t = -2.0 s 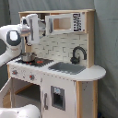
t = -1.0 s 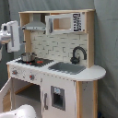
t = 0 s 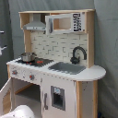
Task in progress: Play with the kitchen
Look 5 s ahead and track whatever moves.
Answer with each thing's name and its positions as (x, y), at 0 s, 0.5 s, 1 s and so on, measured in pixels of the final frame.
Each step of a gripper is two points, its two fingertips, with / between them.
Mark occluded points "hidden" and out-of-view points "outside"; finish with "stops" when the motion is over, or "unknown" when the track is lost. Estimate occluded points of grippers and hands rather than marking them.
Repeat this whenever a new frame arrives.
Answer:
gripper: (3, 33)/(6, 45) outside outside outside outside outside outside outside outside outside outside

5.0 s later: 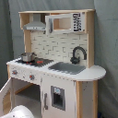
white oven door with window: (5, 104) (5, 104) (6, 104) (9, 104) (16, 104) (20, 103) (24, 101) (26, 100) stops
gripper: outside outside outside/(2, 99) (6, 89)/(8, 100) (16, 89)/(18, 100) (23, 89)/(25, 99) (25, 87)/(26, 97) (27, 83)/(29, 93) (21, 78)/(23, 88) (15, 74)/(19, 85) (9, 72)/(14, 82)

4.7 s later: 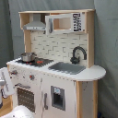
gripper: (14, 73)/(17, 83) (7, 72)/(12, 81) (2, 71)/(8, 80) (3, 73)/(8, 81) (4, 73)/(10, 80) (9, 70)/(14, 78) (12, 70)/(17, 78) (13, 69)/(17, 77) (13, 68)/(17, 77) (15, 73)/(15, 73) (15, 73)/(15, 73)

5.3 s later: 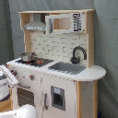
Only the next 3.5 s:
gripper: (15, 73)/(15, 73) (15, 73)/(15, 73) (15, 73)/(15, 73) (15, 73)/(15, 73) (15, 73)/(15, 73) (14, 74)/(17, 75) (9, 77)/(16, 78) (8, 78)/(15, 80)

